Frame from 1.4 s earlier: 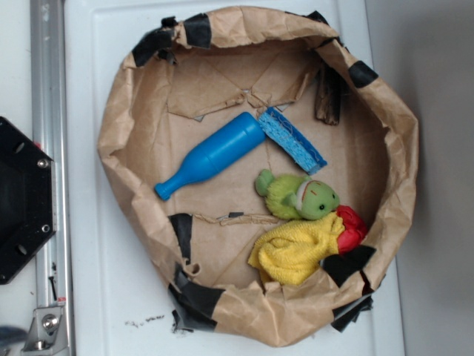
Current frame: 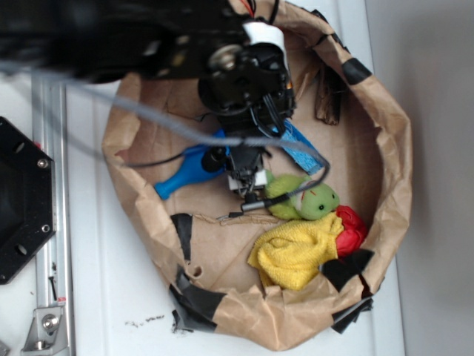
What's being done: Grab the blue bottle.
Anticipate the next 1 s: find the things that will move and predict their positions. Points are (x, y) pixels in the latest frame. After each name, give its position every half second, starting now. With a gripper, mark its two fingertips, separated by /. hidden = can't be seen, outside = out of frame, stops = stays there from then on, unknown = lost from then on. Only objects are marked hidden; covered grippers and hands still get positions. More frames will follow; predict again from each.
blue plastic bottle: (212, 155) (208, 139) (216, 143)
black robot gripper: (243, 163)/(241, 115) (248, 146)/(245, 103) (266, 156)/(263, 108)

